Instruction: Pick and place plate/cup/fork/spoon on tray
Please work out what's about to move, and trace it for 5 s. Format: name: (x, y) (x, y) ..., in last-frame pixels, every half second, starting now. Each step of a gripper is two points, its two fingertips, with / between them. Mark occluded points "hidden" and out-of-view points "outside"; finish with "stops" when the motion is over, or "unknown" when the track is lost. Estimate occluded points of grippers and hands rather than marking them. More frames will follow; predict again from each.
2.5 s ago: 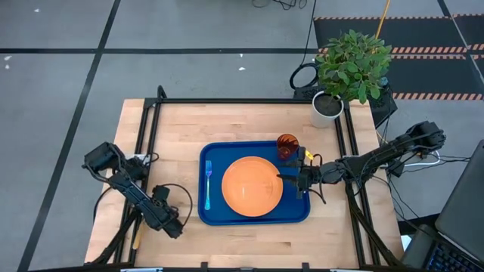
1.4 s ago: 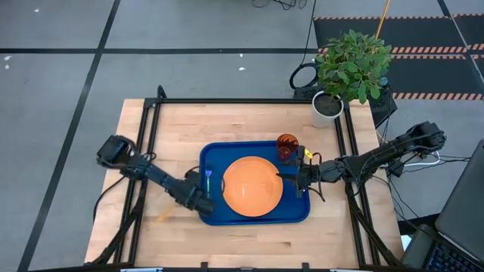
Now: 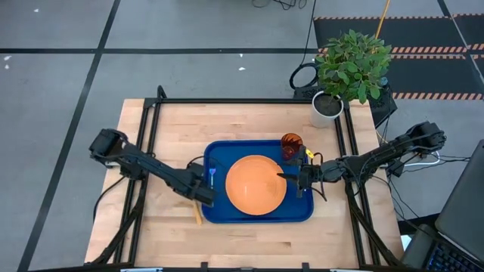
spoon with orange handle: (194, 202) (194, 202) hidden hidden hidden (193, 202) (186, 201) hidden hidden (223, 174) (222, 177)
robot's left gripper: (191, 182)/(198, 185) (190, 198)/(197, 200) (187, 199)/(194, 200) (189, 195)/(196, 197) (190, 197)/(197, 199) (191, 198)/(193, 199) (186, 196)/(187, 197) (198, 188)/(199, 188) (224, 167)/(225, 168) (226, 171)/(227, 172) (222, 173)/(224, 173)

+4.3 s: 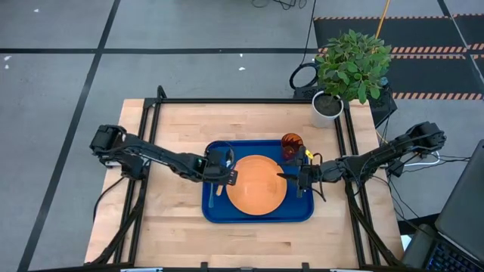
robot's left gripper: (225, 169)/(227, 169) (224, 173)/(225, 173) (222, 174)/(223, 174) (222, 180)/(224, 180) (221, 178)/(226, 179) (222, 178)/(229, 179) (222, 175)/(228, 176) (229, 154)/(235, 159) (232, 129)/(236, 137) (228, 115)/(229, 125) (216, 92)/(219, 101)
robot's right gripper: (276, 172)/(277, 164) (276, 172)/(277, 163) (275, 171)/(275, 162) (276, 175)/(275, 166) (276, 175)/(275, 166) (276, 175)/(276, 166) (277, 175)/(276, 167) (275, 176)/(274, 167) (262, 164)/(263, 155) (241, 146)/(242, 137) (228, 154)/(228, 147)

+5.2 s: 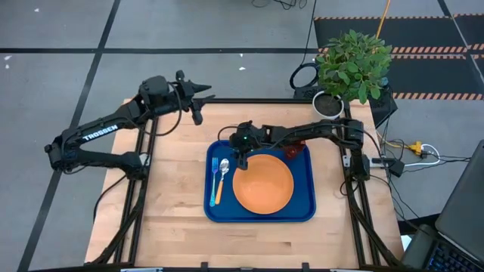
robot's left gripper: (211, 87)/(215, 96) (212, 90)/(215, 98) (210, 102)/(211, 111) (200, 108)/(201, 117) stops
robot's right gripper: (228, 155)/(229, 148) (225, 158)/(226, 151) (226, 163)/(225, 155) stops

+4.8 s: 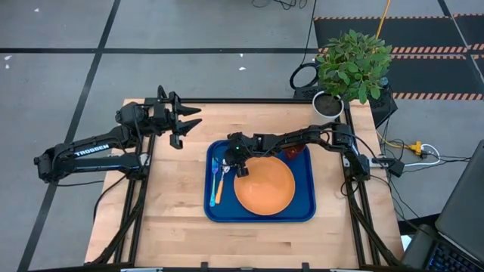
robot's right gripper: (226, 163)/(224, 155) (224, 162)/(222, 154) (224, 156)/(223, 149) (223, 158)/(222, 150) (220, 147)/(220, 139) (224, 145)/(223, 137) (224, 150)/(223, 143) (226, 150)/(225, 142) (226, 151)/(224, 144) (226, 153)/(225, 146) (222, 150)/(221, 142)

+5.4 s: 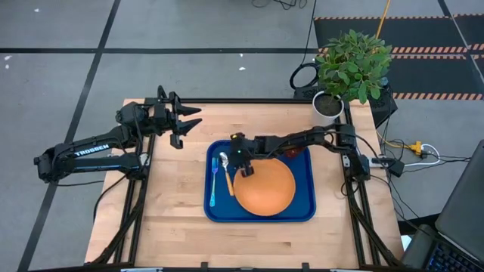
robot's right gripper: (231, 160)/(229, 152) (237, 156)/(236, 147) (263, 178)/(261, 170) (270, 180)/(269, 173) (270, 174)/(268, 166) (263, 167)/(263, 159) (238, 168)/(235, 160) (225, 172)/(219, 166) (228, 170)/(222, 166) (232, 177)/(226, 176) (228, 179)/(223, 178)

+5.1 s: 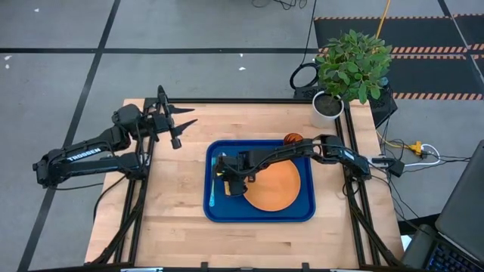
robot's left gripper: (195, 110)/(197, 119) (195, 110)/(197, 119) (195, 110)/(197, 119) (195, 110)/(197, 119) (195, 110)/(197, 119) (195, 110)/(197, 119) (194, 107)/(197, 115) (207, 126)/(208, 134) (212, 139)/(213, 146) (217, 145)/(218, 152) (217, 141)/(218, 148)
robot's right gripper: (228, 179)/(223, 178) (228, 184)/(223, 183) (228, 183)/(222, 182) (230, 185)/(225, 183) (226, 187)/(222, 185) (224, 185)/(223, 185) (213, 158)/(213, 157) (235, 115)/(235, 115) (266, 100)/(266, 100) (275, 98)/(275, 98) (275, 98)/(275, 98)

